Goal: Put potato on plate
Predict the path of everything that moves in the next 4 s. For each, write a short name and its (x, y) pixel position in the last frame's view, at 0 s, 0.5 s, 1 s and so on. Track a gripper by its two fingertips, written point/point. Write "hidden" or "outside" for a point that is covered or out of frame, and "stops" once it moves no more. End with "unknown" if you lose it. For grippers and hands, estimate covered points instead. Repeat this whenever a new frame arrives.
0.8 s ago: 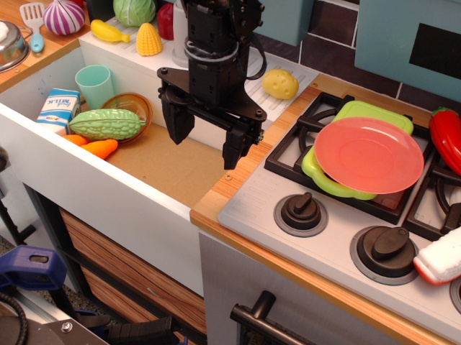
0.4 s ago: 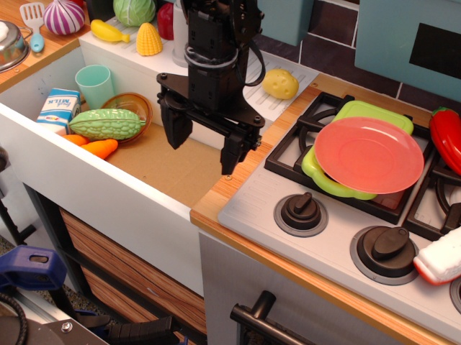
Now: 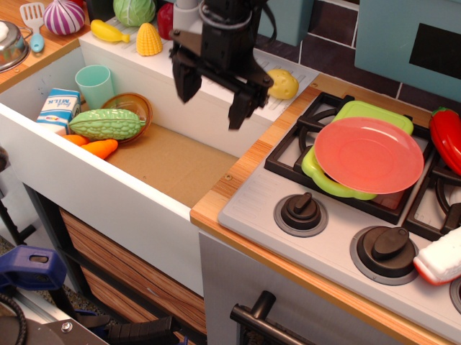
yellow toy potato: (280, 84) (280, 83) (280, 82) (279, 81) (277, 82) (277, 70) (278, 50) (306, 73) (340, 109)
black robot gripper: (184, 103)/(233, 129) (209, 90)/(253, 115) (233, 77)/(273, 100) (253, 69)/(290, 90) (260, 78)/(294, 96) (262, 71)/(294, 89) (261, 54)/(293, 72) (285, 79)/(320, 98) (316, 116)/(355, 137)

